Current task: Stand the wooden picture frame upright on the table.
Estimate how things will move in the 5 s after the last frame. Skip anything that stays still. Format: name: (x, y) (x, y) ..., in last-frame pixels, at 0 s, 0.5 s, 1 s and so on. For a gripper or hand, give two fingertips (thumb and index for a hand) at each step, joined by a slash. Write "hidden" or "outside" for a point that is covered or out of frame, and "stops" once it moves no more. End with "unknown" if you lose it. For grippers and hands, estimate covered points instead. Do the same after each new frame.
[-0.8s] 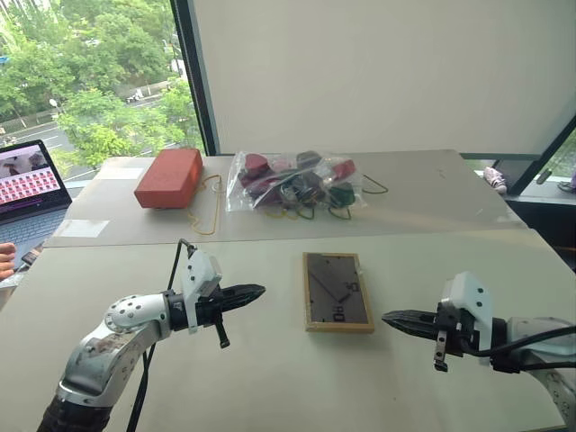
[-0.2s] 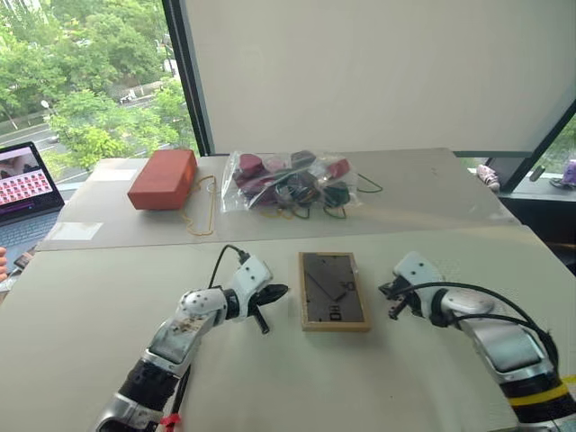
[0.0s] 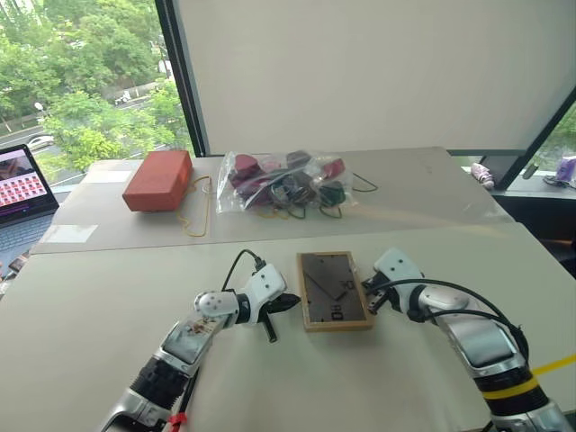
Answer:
wooden picture frame: (333, 291) (291, 299) (286, 303) (296, 303) (297, 303) (284, 304) stops
left gripper: (301, 298)/(300, 301) (258, 307)/(257, 310) (252, 314)/(250, 317) (232, 300)/(232, 320) (259, 303)/(253, 329) (275, 310)/(267, 329) (274, 310)/(267, 327) (274, 311)/(266, 326) (276, 311)/(268, 327) stops
right gripper: (361, 283)/(363, 286) (322, 299)/(324, 301) (317, 300)/(319, 303) (329, 307)/(331, 310) (329, 312)/(331, 314) (314, 313)/(316, 315) (287, 305)/(292, 302) (261, 297)/(268, 290) (280, 297)/(287, 307) (305, 296)/(311, 325) (310, 297)/(316, 327)
human hand: (1, 265)/(1, 271) outside outside (16, 242)/(17, 251) (18, 243)/(19, 253) (12, 247)/(13, 257) (10, 249)/(11, 259) stops

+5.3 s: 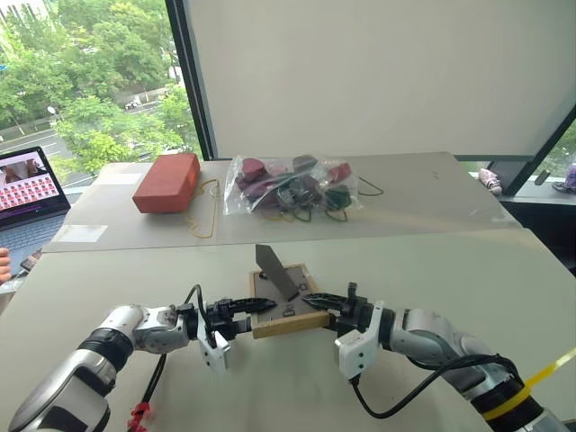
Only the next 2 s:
wooden picture frame: (287, 299) (311, 255) (325, 237) (326, 268) (328, 269)
left gripper: (277, 303)/(270, 322) (230, 254)/(249, 289) (231, 282)/(253, 318) (229, 279)/(254, 314) (229, 283)/(255, 319)
right gripper: (301, 298)/(308, 319) (318, 250)/(315, 267) (342, 235)/(337, 241) (353, 255)/(345, 261) (367, 256)/(357, 264)

